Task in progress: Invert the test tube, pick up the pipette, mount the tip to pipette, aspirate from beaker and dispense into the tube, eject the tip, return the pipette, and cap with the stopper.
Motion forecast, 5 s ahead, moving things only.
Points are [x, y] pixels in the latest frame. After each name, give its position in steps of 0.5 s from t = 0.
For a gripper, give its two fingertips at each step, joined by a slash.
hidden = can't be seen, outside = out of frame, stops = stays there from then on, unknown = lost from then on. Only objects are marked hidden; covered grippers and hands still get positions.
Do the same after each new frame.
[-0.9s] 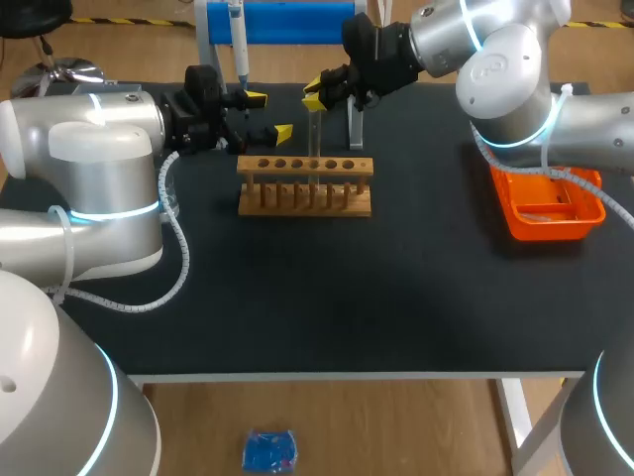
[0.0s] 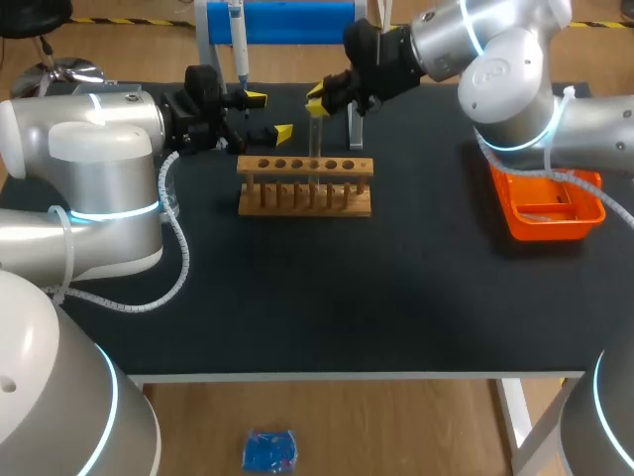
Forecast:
robot's right gripper: [305, 110]/[306, 103] [306, 112]/[307, 105] [308, 112]/[309, 106] [309, 126]/[312, 111] [313, 117]/[318, 85] [322, 103]/[320, 86] [315, 94]/[315, 94] [307, 96]/[307, 96] [304, 102]/[304, 102] stops

